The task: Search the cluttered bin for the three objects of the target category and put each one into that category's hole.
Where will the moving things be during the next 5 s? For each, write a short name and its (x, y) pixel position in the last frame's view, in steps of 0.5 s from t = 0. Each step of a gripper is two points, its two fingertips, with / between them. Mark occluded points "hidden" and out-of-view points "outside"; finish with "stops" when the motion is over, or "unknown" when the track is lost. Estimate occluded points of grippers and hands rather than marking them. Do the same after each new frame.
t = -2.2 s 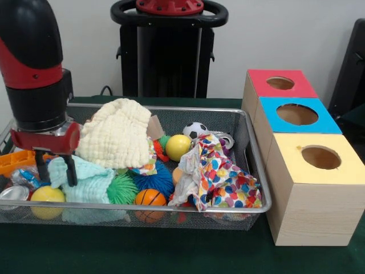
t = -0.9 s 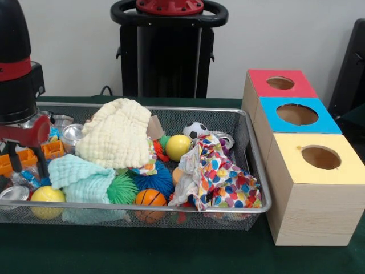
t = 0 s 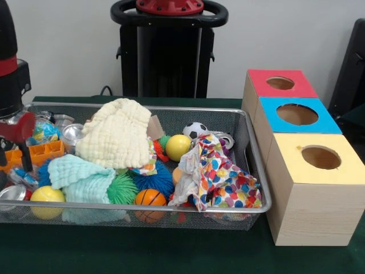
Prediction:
crumpled plastic bottle with blue label: (25, 178) (25, 179) (28, 178) (31, 177) (34, 178) (36, 180) (35, 181) (33, 181) (33, 180) (35, 180) (40, 177)
mint green cloth: (84, 187) (84, 187) (84, 187) (84, 187) (86, 187) (90, 186) stops
yellow tennis ball: (48, 202) (48, 202) (49, 202) (49, 203) (52, 203) (57, 203) (58, 204) (57, 203) (57, 203) (58, 203) (60, 202)
blue spiky ball: (55, 174) (55, 174) (57, 174) (58, 174) (60, 173) (65, 168) (67, 167) (65, 168) (65, 168) (66, 167) (69, 165)
gripper: (23, 171)/(3, 167) (16, 169)/outside (24, 168)/(5, 164) (42, 165)/(23, 163) (45, 167)/(26, 164) (45, 185)/(24, 183) (41, 192)/(20, 189) (41, 191)/(19, 187) (39, 190)/(19, 187) (45, 189)/(24, 186) (47, 188)/(26, 185)

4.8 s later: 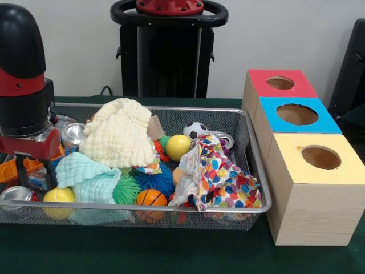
crumpled plastic bottle with blue label: (38, 179) (44, 174) (48, 171) (49, 171) (50, 171) (50, 172) (49, 173) (41, 175) (37, 179) stops
mint green cloth: (91, 186) (94, 185) (95, 184) (95, 184) (95, 184) (95, 184) (95, 184) (95, 184) (95, 183) (97, 181) (98, 181)
yellow tennis ball: (59, 203) (61, 200) (55, 202) (53, 202) stops
blue spiky ball: (67, 166) (73, 164) (76, 162) (76, 162) (76, 162) (76, 162) (76, 163) (73, 167) (69, 171) (67, 170) (67, 168)
gripper: (46, 189)/(26, 186) (52, 185)/(31, 182) (58, 177)/(37, 174) (58, 179)/(37, 178) (60, 180)/(39, 181) (59, 181)/(42, 181) (58, 182)/(47, 182) (60, 178)/(60, 178) (71, 165)/(71, 165) (80, 156)/(76, 157) (87, 157)/(65, 159)

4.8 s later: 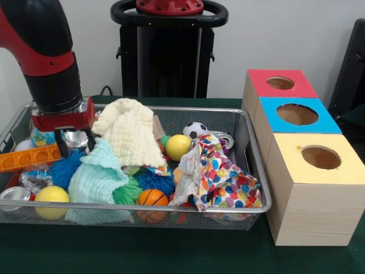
gripper: (89, 155)/(69, 157) (87, 158)/(65, 160) (86, 164)/(64, 166) (72, 171)/(48, 172) (33, 175)/(8, 174) (11, 176)/outside (15, 178)/outside (18, 176)/outside (35, 169)/(10, 168) (51, 170)/(26, 170) (65, 177)/(42, 177)

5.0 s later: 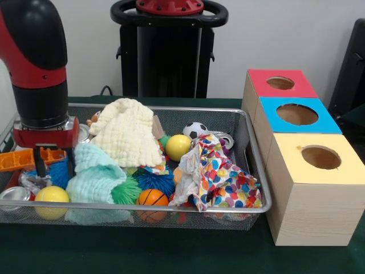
gripper: (66, 177)/(43, 178) (53, 173)/(30, 173) (25, 159)/(0, 157) (26, 153)/(3, 151) (43, 150)/(21, 148) (45, 157)/(23, 155) (44, 165)/(23, 162) (45, 165)/(23, 163) (48, 164)/(26, 162) (72, 170)/(48, 168) (64, 172)/(41, 170)

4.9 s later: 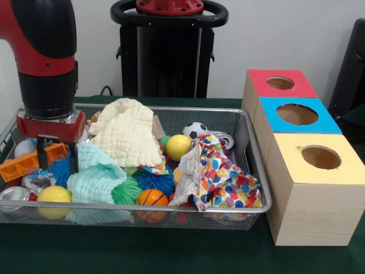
crumpled plastic bottle with blue label: (39, 181) (39, 181) (39, 181) (39, 181) (39, 181) (39, 181) (40, 180) (39, 180) (33, 180) (30, 180) (28, 180)
gripper: (65, 172)/(43, 170) (44, 166)/(22, 162) (41, 165)/(19, 161) (44, 171)/(23, 166) (44, 172)/(23, 167) (48, 174)/(27, 169) (49, 174)/(28, 170) (49, 176)/(28, 172) (43, 184)/(22, 179) (39, 186)/(18, 181) (37, 187)/(16, 182)

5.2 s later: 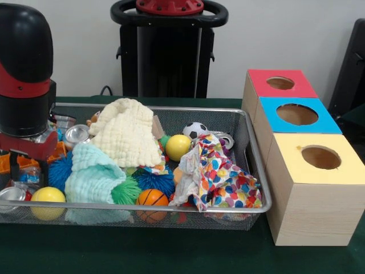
crumpled plastic bottle with blue label: (28, 180) (28, 180) (27, 180) (26, 180) (33, 178) (33, 178) (32, 179) (31, 180) (36, 178) (42, 173) (47, 172)
blue spiky ball: (64, 171) (64, 171) (64, 171) (64, 171) (64, 171) (64, 171) (64, 171) (65, 171) (68, 169) (70, 169) (71, 168)
gripper: (37, 187)/(16, 182) (36, 187)/(16, 182) (33, 187)/(16, 182) (31, 187)/(15, 184) (23, 188)/(23, 188) (22, 188)/(22, 188) (25, 190)/(16, 188) (31, 192)/(10, 187) (42, 193)/(22, 189) (47, 178)/(27, 174) (50, 166)/(29, 162)

